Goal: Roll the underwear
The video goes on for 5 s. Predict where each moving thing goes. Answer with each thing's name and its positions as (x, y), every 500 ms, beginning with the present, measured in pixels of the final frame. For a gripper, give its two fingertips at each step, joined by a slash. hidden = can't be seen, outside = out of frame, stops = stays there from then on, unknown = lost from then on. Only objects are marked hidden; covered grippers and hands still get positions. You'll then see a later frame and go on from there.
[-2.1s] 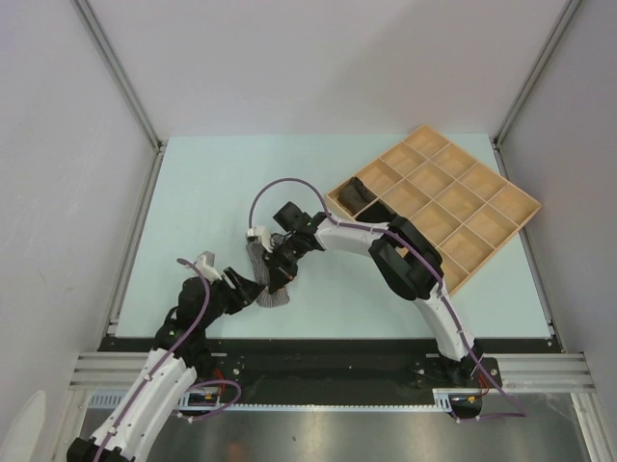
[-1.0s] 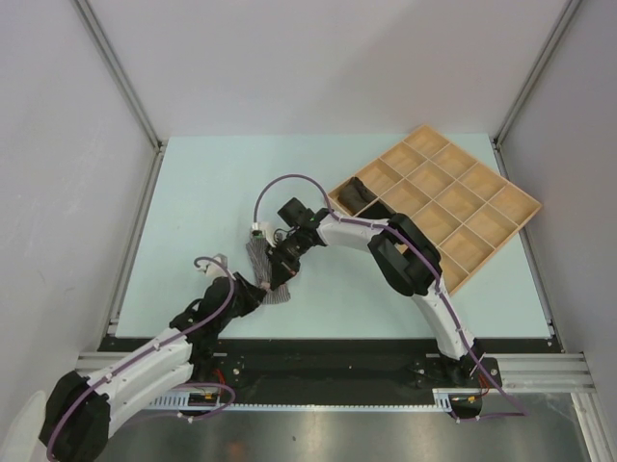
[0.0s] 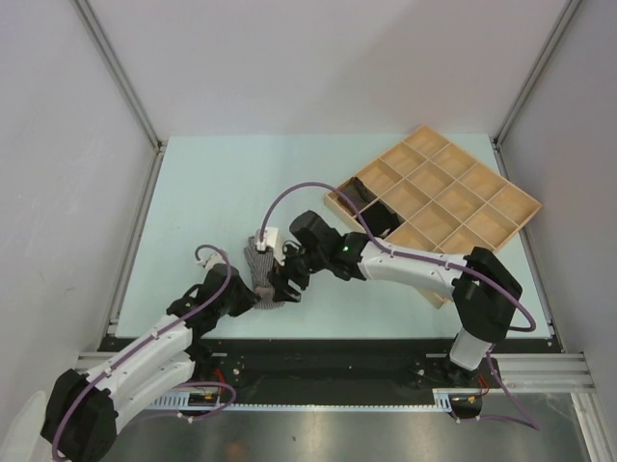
grey striped underwear: (264, 273) (264, 274) (265, 274) (266, 273) (268, 273) (270, 275) (272, 277) (274, 279) stops
robot's right gripper: (274, 298)/(278, 275) (260, 317)/(261, 296) (265, 311)/(267, 290) (265, 308)/(268, 287) (266, 298)/(267, 294) (272, 304)/(273, 301) (274, 306)/(275, 303) (285, 293)/(294, 266) (285, 331)/(289, 300) (275, 324)/(279, 294) (277, 311)/(278, 304)

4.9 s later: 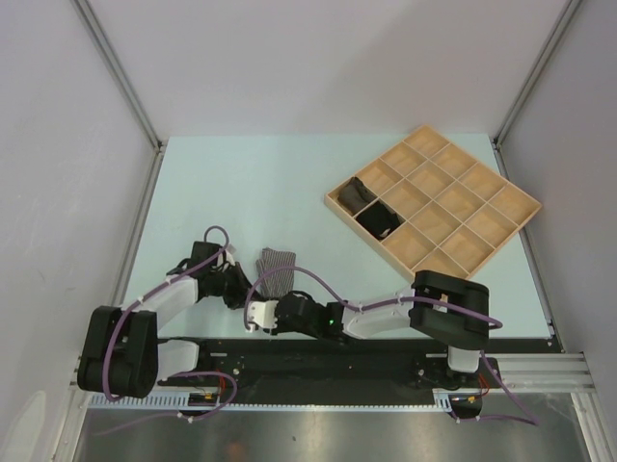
grey striped underwear: (277, 281) (276, 277) (275, 279) (274, 274) (274, 273) (275, 270) (276, 268) (276, 267) (276, 266) (276, 266) (276, 279)
robot's left gripper: (265, 301)/(265, 301) (258, 300)/(267, 292) (245, 281)/(257, 273) (251, 292)/(265, 286) (254, 290)/(267, 286) (262, 282)/(262, 282) (263, 278)/(263, 278) (264, 278)/(264, 278) (264, 277)/(264, 277) (246, 275)/(267, 265) (236, 278)/(259, 268)
robot's right gripper: (277, 313)/(278, 303) (278, 308)/(278, 308) (278, 295)/(278, 295) (278, 285)/(279, 285) (279, 283)/(279, 283) (274, 281)/(285, 266) (270, 284)/(280, 256) (270, 298)/(275, 272) (274, 292)/(280, 270) (275, 282)/(277, 274) (276, 295)/(278, 289)

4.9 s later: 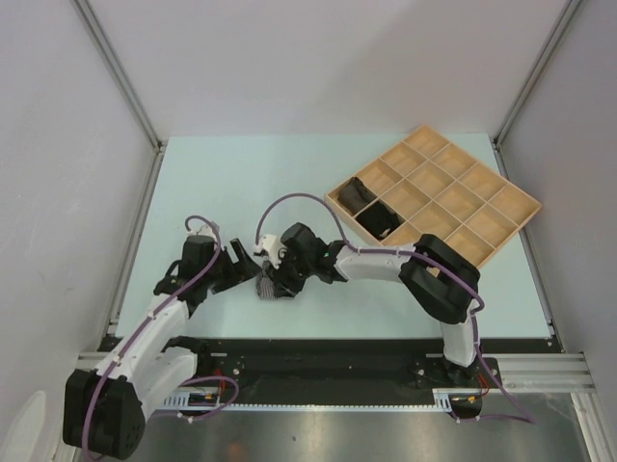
grey striped underwear: (276, 280) (281, 273) (281, 271) (282, 271) (283, 270) (283, 270) (283, 270) (305, 235) (348, 200) (392, 223) (403, 241)
robot's left gripper: (236, 279)/(259, 268) (251, 283)/(271, 276) (252, 281)/(270, 275) (263, 272)/(272, 269) (270, 269)/(271, 269) (270, 270)/(272, 269) (270, 270)/(271, 270) (249, 262)/(273, 257) (213, 224)/(243, 215) (206, 229)/(236, 221) (205, 230)/(235, 222)
robot's right gripper: (277, 294)/(279, 288) (279, 277)/(282, 275) (281, 272)/(283, 271) (282, 271)/(285, 270) (279, 270)/(291, 263) (289, 256)/(302, 250) (281, 272)/(289, 268) (290, 266)/(290, 266) (358, 192)/(359, 191) (401, 227)/(403, 226) (406, 241)/(408, 240)

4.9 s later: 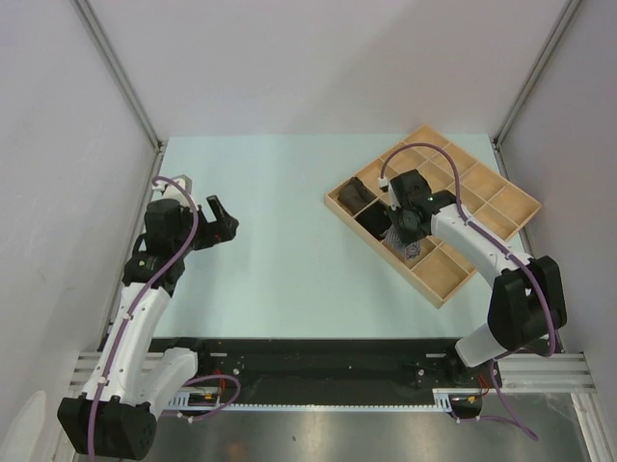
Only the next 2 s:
robot's left gripper: (205, 229)/(235, 221) (205, 229)/(235, 222) (206, 229)/(235, 222) (205, 229)/(234, 221) (191, 225)/(223, 218)
robot's right gripper: (407, 240)/(408, 239) (406, 245)/(407, 245) (405, 248)/(413, 246) (399, 245)/(428, 237) (428, 200)/(463, 206)

